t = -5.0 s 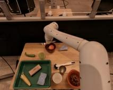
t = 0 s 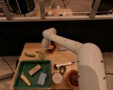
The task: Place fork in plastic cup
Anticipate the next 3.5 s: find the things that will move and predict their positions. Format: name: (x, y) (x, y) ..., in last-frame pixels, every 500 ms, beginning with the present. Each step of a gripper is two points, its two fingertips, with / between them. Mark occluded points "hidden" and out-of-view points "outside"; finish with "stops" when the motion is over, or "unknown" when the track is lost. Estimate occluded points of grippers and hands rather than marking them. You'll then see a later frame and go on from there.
metal fork: (43, 51) (43, 51) (44, 50) (44, 51) (42, 51) (41, 52) (41, 53) (41, 54)
robot's right gripper: (43, 53)/(42, 50) (44, 53)/(42, 50) (45, 53)/(43, 50) (44, 52)/(43, 51) (43, 53)/(42, 52) (41, 54)/(41, 53) (41, 54)/(40, 54) (42, 56)/(39, 53)

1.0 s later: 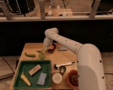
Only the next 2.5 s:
metal fork: (44, 50) (44, 51) (42, 51) (41, 52) (41, 53) (41, 54)
robot's right gripper: (45, 53)/(43, 50) (44, 52)/(43, 51) (43, 53)/(42, 52) (41, 54)/(41, 53) (41, 54)/(40, 54) (42, 56)/(39, 53)

